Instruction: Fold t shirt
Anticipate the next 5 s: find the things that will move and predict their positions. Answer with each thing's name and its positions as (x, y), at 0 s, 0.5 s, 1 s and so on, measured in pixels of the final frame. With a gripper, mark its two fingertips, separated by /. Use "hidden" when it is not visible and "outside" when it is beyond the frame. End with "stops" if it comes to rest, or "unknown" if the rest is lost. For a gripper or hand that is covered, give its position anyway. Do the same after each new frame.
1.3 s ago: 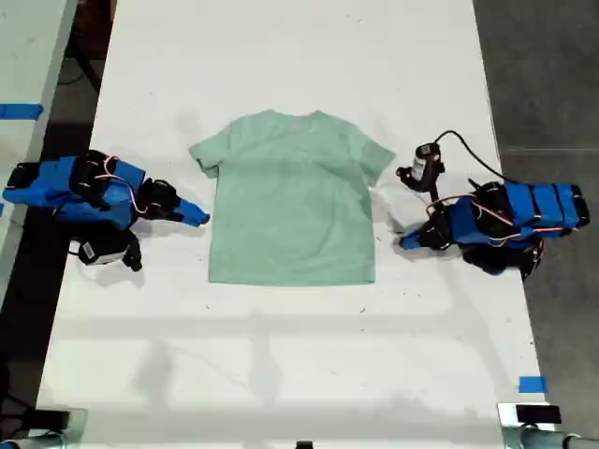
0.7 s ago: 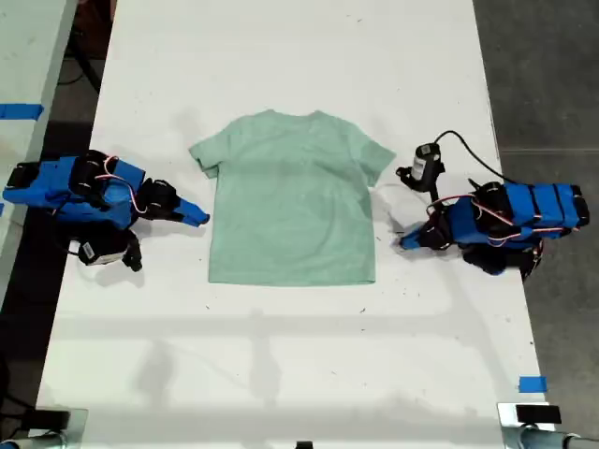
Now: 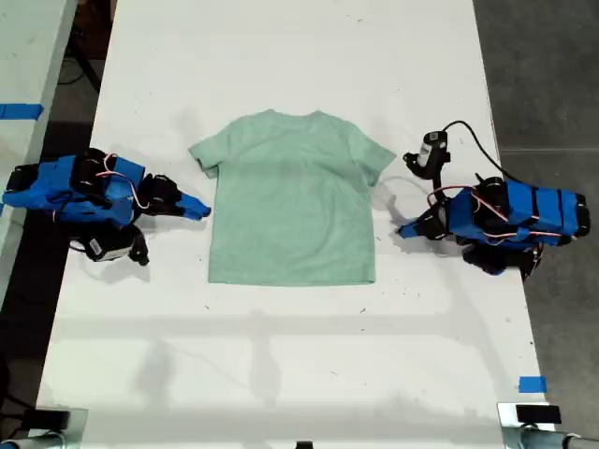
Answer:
robot's left gripper: (204, 217)/(207, 216) (176, 140)/(178, 133) (153, 126)/(154, 118) (176, 140)/(178, 131) (179, 142)/(181, 133) (179, 142)/(181, 133) (179, 142)/(181, 133) (179, 142)/(181, 133) (179, 142)/(181, 133) (188, 152)/(192, 144) (194, 160)/(194, 160)
robot's right gripper: (405, 232)/(404, 233) (406, 227)/(402, 225) (410, 183)/(406, 180) (400, 153)/(380, 142) (393, 156)/(383, 149) (392, 159)/(391, 158) (351, 130)/(350, 129) (300, 162)/(299, 162) (304, 154)/(279, 150) (394, 185)/(383, 181) (406, 216)/(402, 215)

